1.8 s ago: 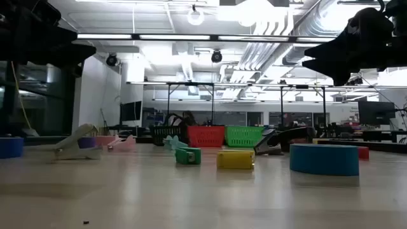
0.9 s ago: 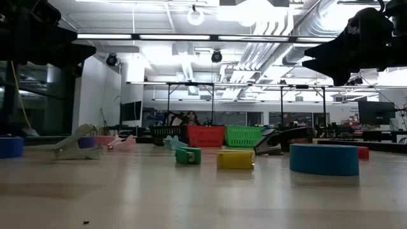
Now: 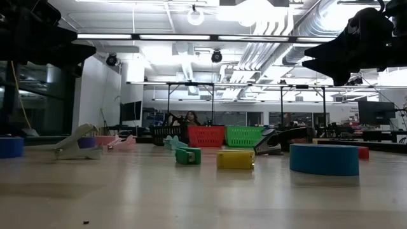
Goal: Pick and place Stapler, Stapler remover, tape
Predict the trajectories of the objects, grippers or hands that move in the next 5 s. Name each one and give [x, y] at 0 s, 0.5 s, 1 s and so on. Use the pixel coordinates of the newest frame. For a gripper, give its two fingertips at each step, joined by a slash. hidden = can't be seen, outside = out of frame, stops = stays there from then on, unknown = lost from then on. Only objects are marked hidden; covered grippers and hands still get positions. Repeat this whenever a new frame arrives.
robot's right gripper: [304, 53]/[302, 63] [304, 53]/[302, 63] [304, 53]/[302, 63] [304, 52]/[302, 64] [299, 64]/[304, 73] [289, 86]/[298, 93] [278, 105]/[290, 108] [287, 132]/[300, 130] [286, 134]/[299, 133] [283, 134]/[295, 133] [277, 122]/[287, 124]

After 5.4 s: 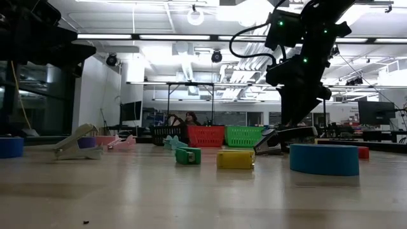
black stapler: [294, 139] [294, 139] [294, 139] [293, 139] [274, 126] [238, 99] [219, 93] [209, 106] [210, 121] [211, 130] hidden
robot's right gripper: [283, 125]/[292, 126] [287, 125]/[295, 125] [298, 150]/[305, 147] [302, 156]/[308, 153] [295, 149]/[300, 148] [230, 98]/[236, 100] [215, 94]/[221, 98] [202, 108]/[208, 111] [207, 123]/[213, 124] [210, 129]/[218, 131] [208, 123]/[217, 126]

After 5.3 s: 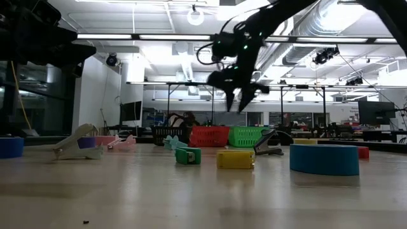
yellow tape roll: [305, 144] [305, 144] [305, 144] [305, 144] [305, 144] [303, 140] [299, 130] [266, 110] [247, 111] [243, 108] [241, 109]
robot's right gripper: [228, 113]/[237, 113] [283, 119]/[291, 114] [303, 140]/[310, 135] [300, 143]/[306, 139] [297, 145]/[303, 141] [303, 151]/[309, 148] [298, 137]/[300, 137] [256, 109]/[258, 109] [236, 108]/[238, 109] [229, 100]/[231, 101] [234, 112]/[236, 112]

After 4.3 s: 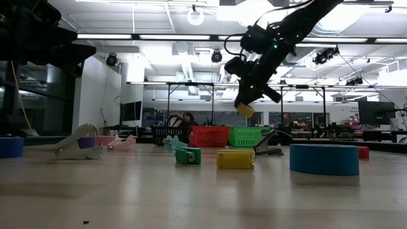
yellow tape roll: [245, 109] [240, 106] [244, 115] [247, 125] [248, 131] [247, 132] [247, 135] [247, 138] stops
robot's right gripper: [235, 106]/[236, 107] [231, 105]/[233, 105] [236, 124]/[238, 124] [237, 127]/[239, 127] [236, 130]/[238, 131] [235, 131]/[238, 131] [234, 130]/[238, 131] [233, 130]/[240, 131] [235, 128]/[245, 129] [241, 101]/[251, 103] [239, 88]/[248, 91]

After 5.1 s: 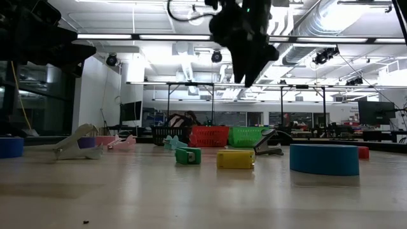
teal tape roll: [324, 160] [324, 160] [324, 160] [325, 159] [326, 159] [312, 144] [283, 105] [262, 93] [250, 107] [248, 120] [248, 131]
robot's right gripper: [238, 84]/[247, 88] [256, 69]/[267, 76] [288, 103]/[303, 108] [294, 144]/[312, 143] [303, 165]/[318, 160] [315, 160]/[316, 159] [280, 101]/[282, 101] [241, 91]/[243, 91] [240, 103]/[242, 104] [240, 124]/[241, 124] [238, 127]/[241, 127]

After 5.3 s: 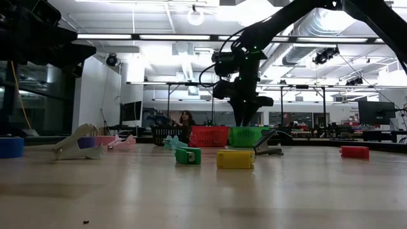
small red stapler: [354, 153] [354, 153] [354, 153] [354, 153] [354, 153] [354, 153] [354, 153] [354, 153] [343, 148] [268, 106] [224, 81]
robot's right gripper: [238, 127]/[243, 127] [250, 112]/[260, 112] [287, 92]/[294, 90] [351, 130]/[354, 124] [360, 149]/[367, 144] [363, 163]/[368, 157] [356, 162]/[359, 157] [357, 161]/[359, 159] [349, 155]/[349, 154] [253, 104]/[255, 105] [211, 82]/[213, 84]

